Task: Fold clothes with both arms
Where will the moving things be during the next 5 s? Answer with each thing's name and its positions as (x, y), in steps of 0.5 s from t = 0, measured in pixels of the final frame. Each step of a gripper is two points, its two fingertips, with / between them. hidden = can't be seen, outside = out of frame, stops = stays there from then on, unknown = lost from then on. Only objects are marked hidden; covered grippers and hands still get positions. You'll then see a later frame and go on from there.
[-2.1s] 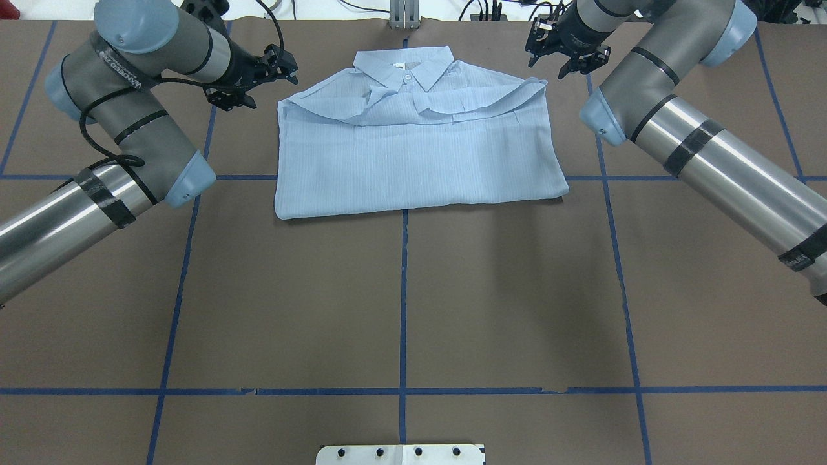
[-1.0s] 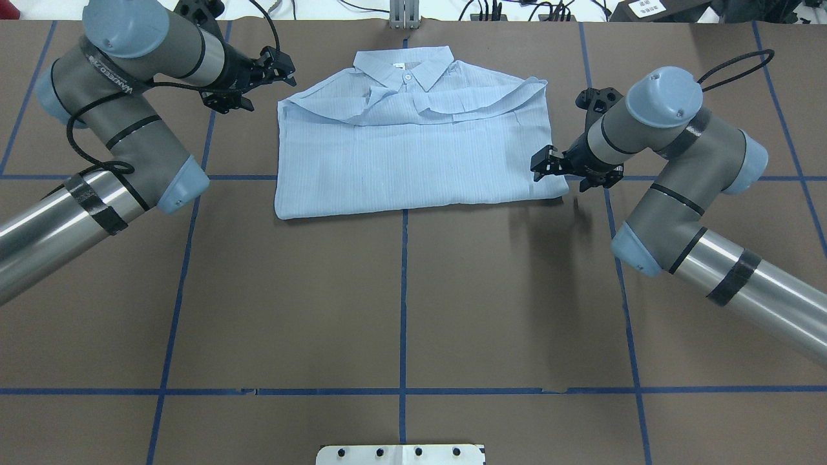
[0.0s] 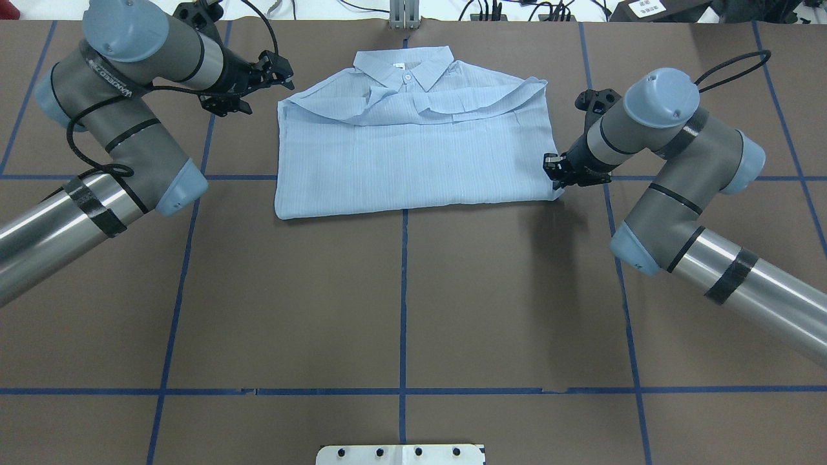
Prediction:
light blue shirt: (419, 139) (461, 172) (504, 205) (531, 254) (540, 279) (549, 305) (549, 306) (549, 306) (549, 306) (549, 306) (535, 304)
robot's left gripper: (252, 108)/(290, 86) (253, 107)/(292, 85) (253, 105)/(291, 81) (255, 111)/(293, 87) (260, 116)/(298, 92) (308, 167)/(348, 144) (357, 234)/(397, 210) (373, 261)/(412, 239) (375, 272)/(411, 252) (389, 266)/(401, 259) (383, 254)/(383, 254)
robot's right gripper: (553, 185)/(557, 186) (581, 202)/(581, 202) (648, 287)/(648, 287) (647, 427)/(647, 427) outside (573, 379)/(620, 375) (575, 281)/(622, 285) (571, 263)/(617, 268) (572, 259)/(619, 265) (576, 254)/(622, 261) (578, 249)/(625, 256)

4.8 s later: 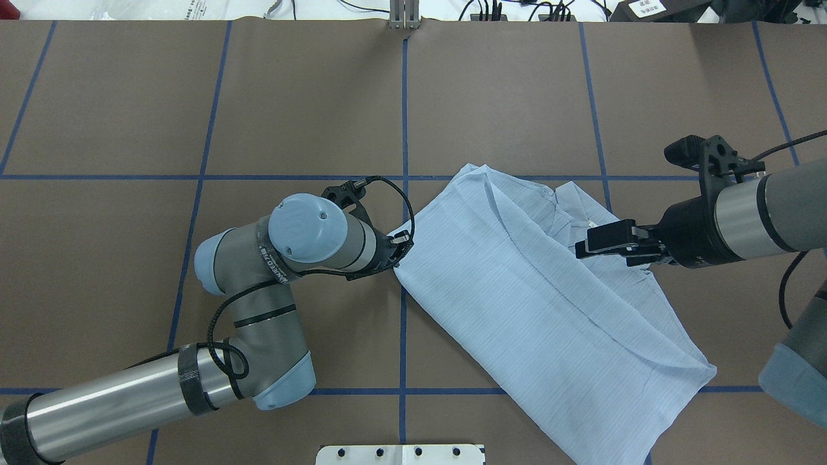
light blue shirt: (549, 306) (517, 300) (474, 273) (429, 243) (418, 222) stops
robot's left gripper: (393, 261)/(393, 261) (359, 233)/(359, 233) (317, 166)/(317, 166) (339, 116)/(340, 116) (341, 93)/(341, 93) (326, 83)/(339, 78) (285, 84)/(326, 70) (253, 116)/(301, 99) (255, 153)/(304, 137) (262, 165)/(312, 149) (269, 176)/(319, 161)
robot's right gripper: (577, 251)/(624, 258) (578, 246)/(625, 253) (570, 238)/(617, 246) (567, 232)/(613, 240) (567, 230)/(614, 238) (559, 236)/(606, 243) (518, 235)/(566, 240) (457, 258)/(508, 253) (437, 298)/(483, 283) (438, 310)/(483, 294) (451, 301)/(495, 283)

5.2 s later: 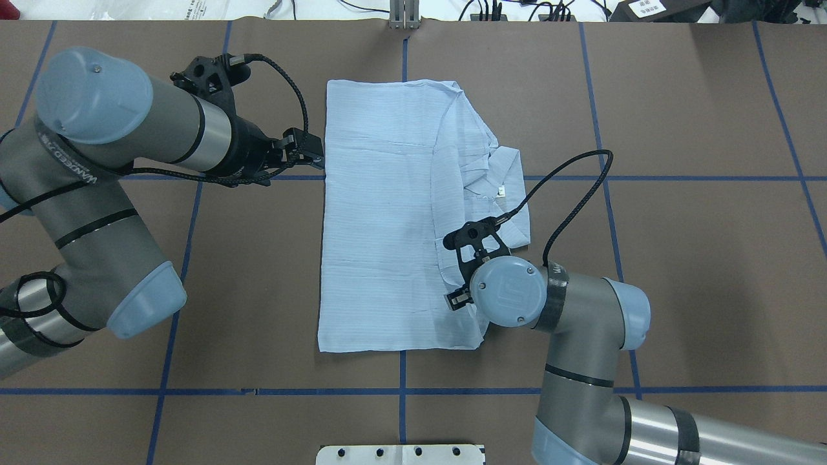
robot's left gripper: (271, 178)/(320, 163) (277, 183)/(327, 167) (288, 195)/(337, 180) (320, 267)/(368, 252) (322, 333)/(371, 316) (310, 339)/(356, 323) (310, 343)/(351, 328) (318, 349)/(352, 337) stops
robot's right gripper: (464, 293)/(507, 275) (535, 291)/(579, 271) (550, 289)/(596, 269) (528, 281)/(577, 267) (517, 279)/(566, 268) (508, 277)/(558, 267) stops

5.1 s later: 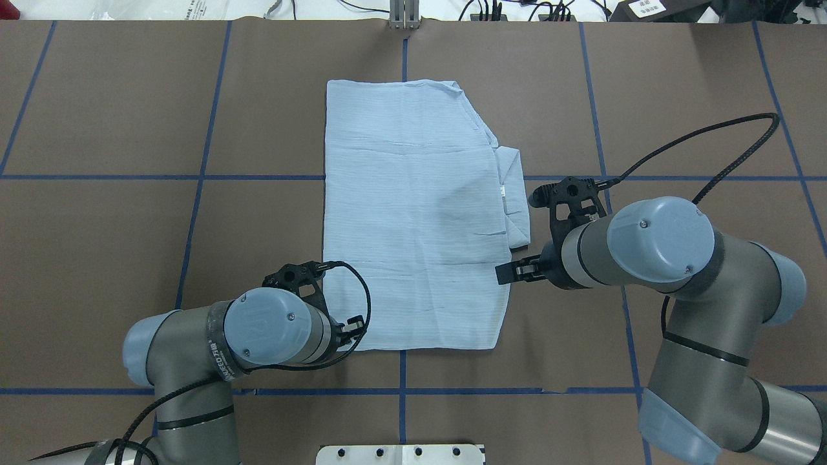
robot's left gripper: (323, 346)/(348, 337) (326, 345)/(345, 339) (338, 336)/(338, 336) (341, 329)/(342, 329) (344, 329)/(345, 329) (349, 329)/(349, 329) stops
robot's right gripper: (506, 275)/(556, 265) (506, 275)/(556, 265) (502, 274)/(553, 266) (469, 290)/(521, 297) (455, 305)/(500, 332) (455, 315)/(497, 346) (456, 326)/(498, 356) (455, 328)/(497, 357) (450, 326)/(492, 355) stops

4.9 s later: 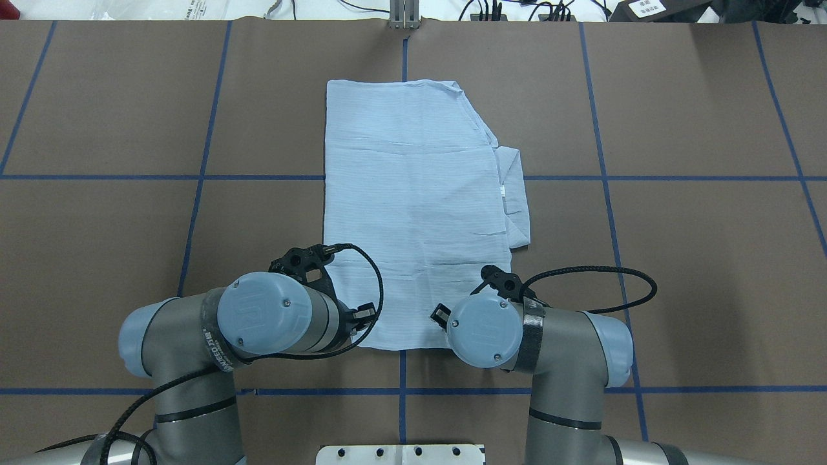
light blue shirt: (416, 217) (416, 217) (416, 217) (417, 218) (418, 220) (419, 221) (418, 225) (415, 255) (408, 287) (408, 269) (412, 254)
robot's left gripper: (351, 328)/(352, 328) (351, 328)/(351, 328) (351, 328)/(352, 328) (351, 327)/(352, 327) (352, 327)/(352, 327) (358, 326)/(358, 326) (352, 334)/(353, 334) (353, 370)/(354, 370) (329, 399)/(330, 399) (322, 352)/(322, 351) (330, 276)/(331, 276)
robot's right gripper: (450, 325)/(491, 354) (450, 326)/(489, 354) (456, 331)/(482, 350) (459, 334)/(477, 347) (465, 340)/(466, 340) (462, 335)/(462, 335) (460, 332)/(460, 332) (453, 351)/(454, 351) (463, 378)/(463, 378) (470, 322)/(471, 322) (462, 263)/(463, 263)

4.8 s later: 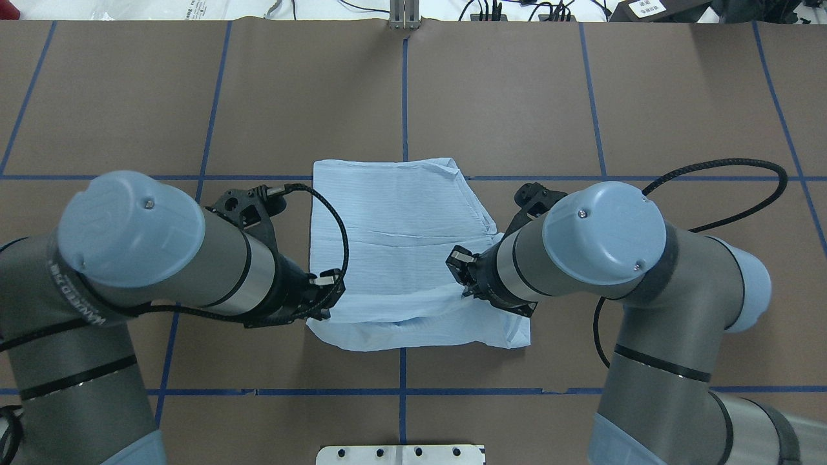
light blue shirt: (412, 258) (412, 247) (411, 236) (409, 228) (408, 223) stops
robot's left gripper: (324, 311)/(325, 310) (328, 241)/(329, 240) (323, 196)/(323, 196) (319, 175)/(320, 175) (328, 166)/(328, 165) (328, 162)/(328, 161) (305, 152)/(328, 140) (271, 135)/(314, 111) (194, 101)/(241, 89) (99, 100)/(149, 98) outside/(18, 109)
robot's right gripper: (468, 290)/(469, 291) (459, 231)/(460, 232) (443, 179)/(443, 179) (430, 154)/(430, 154) (424, 149)/(425, 149) (423, 150)/(423, 150) (422, 131)/(439, 140) (412, 112)/(455, 132) (463, 89)/(510, 97) (579, 74)/(629, 72) (694, 86)/(749, 76)

